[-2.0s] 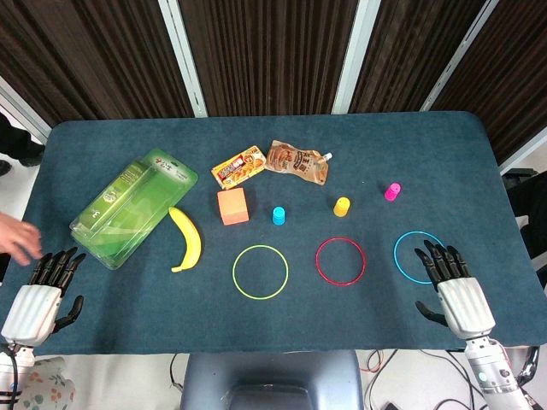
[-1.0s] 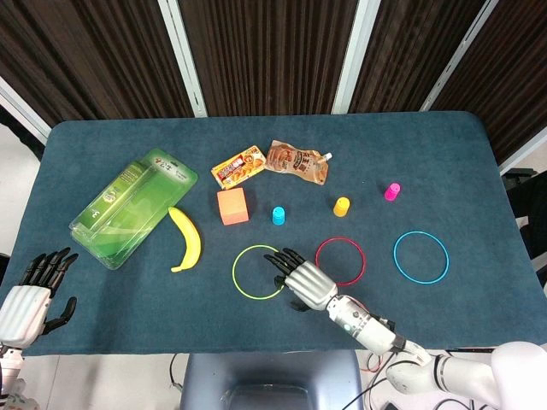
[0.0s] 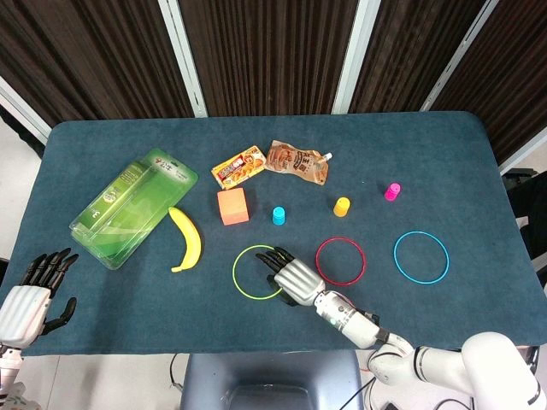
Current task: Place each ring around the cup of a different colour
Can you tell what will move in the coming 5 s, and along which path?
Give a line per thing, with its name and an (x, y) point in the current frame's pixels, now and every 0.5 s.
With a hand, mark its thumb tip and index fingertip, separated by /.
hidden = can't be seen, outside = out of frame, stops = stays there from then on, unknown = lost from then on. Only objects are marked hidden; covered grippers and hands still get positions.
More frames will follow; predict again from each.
green ring: (261, 272) (261, 272) (260, 270) (253, 259) (246, 240) (281, 210) (285, 218) stops
right robot hand: (278, 294)/(272, 284) (278, 294)/(272, 284) (277, 291)/(272, 282) (272, 280)/(267, 271) (265, 262)/(259, 252) (294, 233)/(288, 223) (302, 239)/(285, 211) (353, 282)/(344, 266) (359, 282)/(353, 273) (355, 285)/(350, 277) (354, 285)/(350, 278)

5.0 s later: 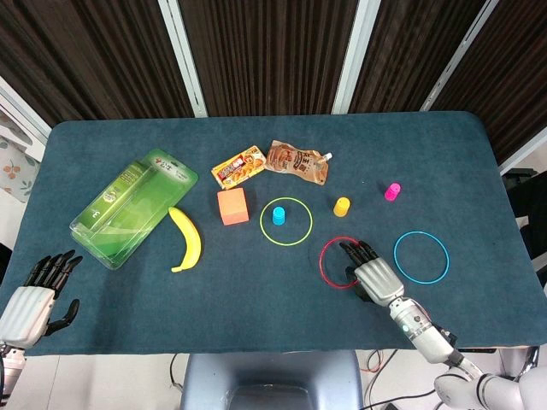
red ring: (342, 262) (343, 249) (345, 215) (340, 197) (337, 209) stops
right robot hand: (354, 285)/(350, 278) (353, 273)/(349, 265) (352, 241)/(348, 233) (346, 223)/(344, 215) (353, 227)/(347, 211) (397, 274)/(391, 259) (421, 285)/(416, 273) (425, 286)/(422, 276) stops

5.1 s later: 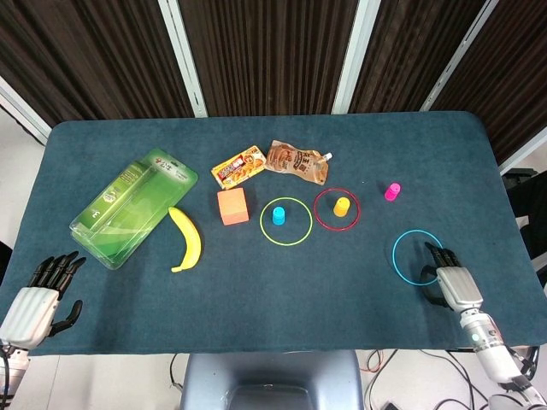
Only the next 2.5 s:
blue ring: (418, 257) (415, 236) (403, 204) (391, 189) (387, 196) (387, 196)
right robot hand: (423, 286)/(421, 279) (419, 267)/(418, 259) (406, 234)/(406, 225) (401, 215)/(399, 200) (419, 244)/(416, 211) (434, 287)/(436, 241)

